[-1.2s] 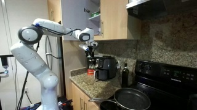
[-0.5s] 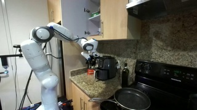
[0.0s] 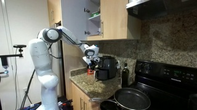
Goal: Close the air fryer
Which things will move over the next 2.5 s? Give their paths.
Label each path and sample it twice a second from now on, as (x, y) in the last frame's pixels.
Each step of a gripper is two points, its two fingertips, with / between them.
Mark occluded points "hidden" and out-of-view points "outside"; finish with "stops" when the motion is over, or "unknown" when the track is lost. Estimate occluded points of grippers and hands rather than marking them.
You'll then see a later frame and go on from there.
robot gripper: (92, 70)/(95, 69) (96, 71)/(97, 71) (98, 71)/(99, 71) (100, 71)/(101, 70) (101, 70)/(102, 70) (102, 70)/(102, 70)

